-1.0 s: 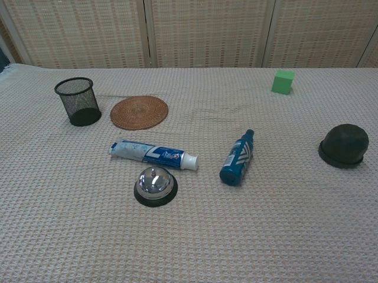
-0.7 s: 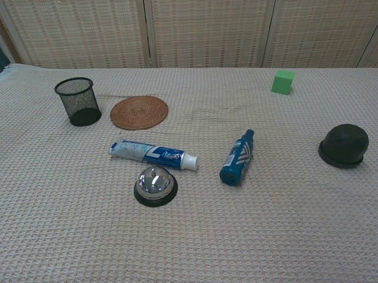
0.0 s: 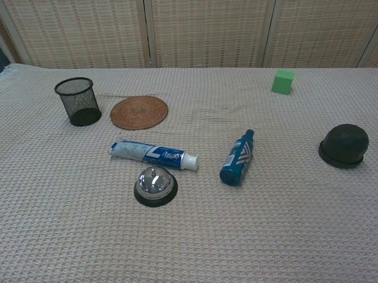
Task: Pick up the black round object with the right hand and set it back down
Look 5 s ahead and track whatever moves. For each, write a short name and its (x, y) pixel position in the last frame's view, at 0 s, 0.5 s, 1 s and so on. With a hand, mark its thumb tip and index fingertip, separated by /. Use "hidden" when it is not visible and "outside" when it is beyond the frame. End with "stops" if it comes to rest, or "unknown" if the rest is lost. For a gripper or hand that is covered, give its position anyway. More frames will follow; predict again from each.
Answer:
black dice cup cover: (345, 144) (345, 144) (345, 144) (346, 141) (362, 123) (366, 47) hidden (363, 67) (363, 100) (346, 141) (342, 142)
black round dice tray: (341, 153) (341, 153) (341, 153) (341, 151) (358, 131) (357, 53) hidden (355, 73) (357, 107) (341, 150) (337, 151)
five-fingered robot hand: outside (366, 159)/(344, 114) (347, 165)/(323, 122) (347, 161)/(322, 125) (361, 143)/(343, 114) (356, 74)/(344, 30) outside (353, 93)/(340, 54) (355, 123)/(342, 89) (348, 160)/(324, 136) (345, 160)/(320, 135)

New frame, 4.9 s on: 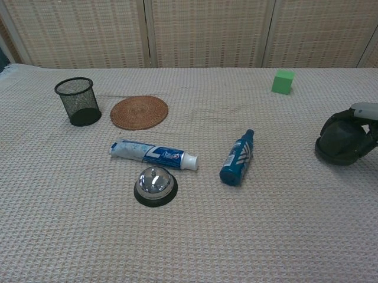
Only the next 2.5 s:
black dice cup cover: (341, 140) (345, 148) (346, 150) (346, 150) (346, 146) (358, 131)
black round dice tray: (337, 150) (341, 158) stops
five-fingered robot hand: (344, 159)/(320, 136) (348, 165)/(320, 132) (351, 159)/(322, 117) (353, 157)/(325, 114) (352, 151)/(332, 128) (364, 136)/(346, 111)

